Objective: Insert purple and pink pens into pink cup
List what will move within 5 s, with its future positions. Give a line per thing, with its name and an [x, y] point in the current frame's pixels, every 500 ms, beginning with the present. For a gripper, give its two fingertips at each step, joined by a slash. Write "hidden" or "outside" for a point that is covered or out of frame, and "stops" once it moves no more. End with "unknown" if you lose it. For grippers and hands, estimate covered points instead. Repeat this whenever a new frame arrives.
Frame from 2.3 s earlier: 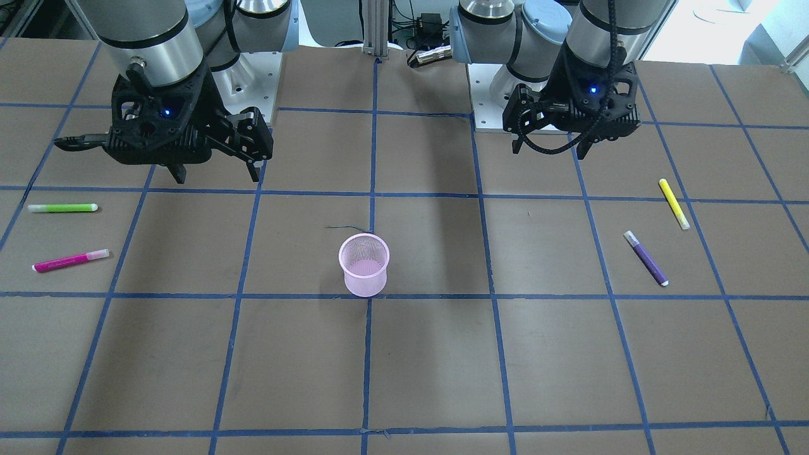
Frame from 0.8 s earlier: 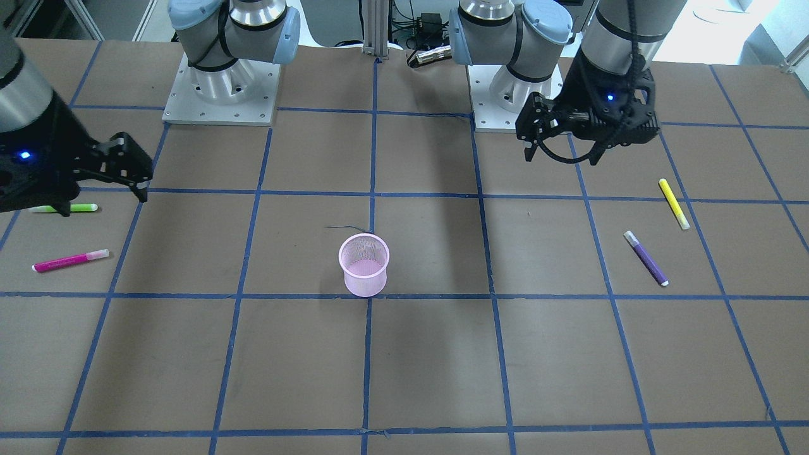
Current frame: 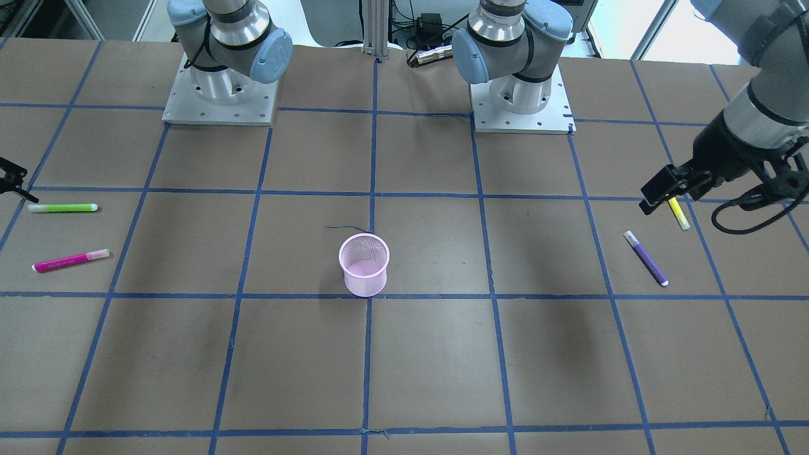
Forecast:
purple pen: [646, 258] [646, 258] [646, 258] [646, 258] [646, 258] [646, 258] [645, 258] [644, 258] [652, 259] [673, 263] [677, 264]
robot's left gripper: [686, 197]/[641, 210] [704, 219]/[671, 238] [695, 251]/[665, 270] [681, 264]/[652, 283] [675, 266]/[646, 284] [666, 271]/[647, 282] [659, 275]/[650, 280] [657, 276]/[652, 279] [673, 278]/[668, 282] [696, 283]/[690, 287] [697, 281]/[691, 285]
robot's right gripper: [34, 204]/outside [21, 199]/[11, 247] [33, 221]/[36, 264] [47, 236]/[50, 277] [52, 240]/[55, 281] [45, 248]/[45, 289] [51, 250]/[51, 285] [50, 266]/[50, 278] [44, 271]/[44, 279] [24, 268]/[23, 276] [43, 261]/[42, 269]

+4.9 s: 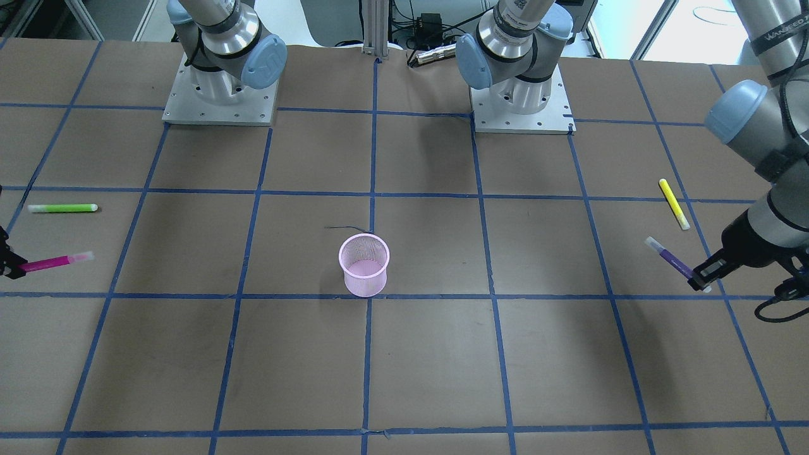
pink pen: [53, 262] [149, 243] [246, 224] [321, 215] [336, 233] [351, 251] [362, 265] stops
purple pen: [678, 264] [676, 264] [675, 263] [674, 263] [673, 264] [672, 266] [660, 271] [612, 287] [544, 280] [474, 270] [403, 259]
robot's left gripper: [698, 281]/[691, 285] [694, 281]/[687, 285] [693, 281]/[686, 285] [693, 282]/[686, 285] [692, 282]/[685, 286] [692, 282]/[685, 286] [686, 293]/[679, 296] [643, 308]/[635, 311] [552, 307]/[544, 311] [466, 292]/[457, 296] [423, 278]/[414, 282]
robot's right gripper: [35, 263]/[34, 271] [128, 243]/[127, 252] [245, 208]/[245, 217] [297, 205]/[298, 213] [311, 225]/[313, 233] [324, 241]/[326, 249] [327, 228]/[333, 258] [294, 208]/[292, 243] [211, 185]/[181, 218] [174, 163]/[115, 187] [217, 139]/[148, 152]

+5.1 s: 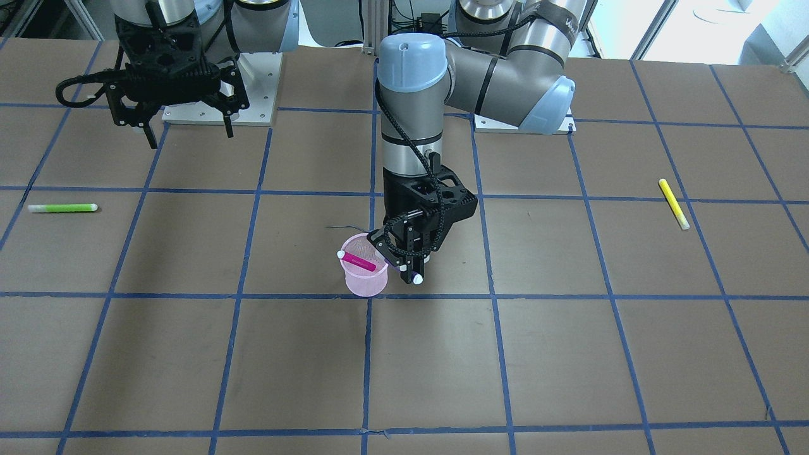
purple pen: [393, 258] [384, 257] [375, 257] [371, 259] [368, 262] [365, 265] stops
robot's left gripper: [418, 277]/[409, 281] [398, 270]/[389, 273] [393, 269]/[384, 272] [394, 266]/[382, 270] [407, 256]/[364, 271] [411, 255]/[361, 270] [455, 272]/[401, 280] [526, 251]/[467, 254] [575, 223]/[516, 224] [585, 198]/[526, 196] [590, 176]/[531, 173]
robot's right gripper: [223, 136]/[154, 147] [231, 124]/[163, 125] [230, 137]/[162, 134] [233, 148]/[166, 146] [235, 152]/[168, 150] [235, 152]/[168, 150] [237, 163]/[171, 162] [250, 167]/[185, 168] [265, 165]/[202, 169] [253, 165]/[188, 167] [254, 164]/[190, 166]

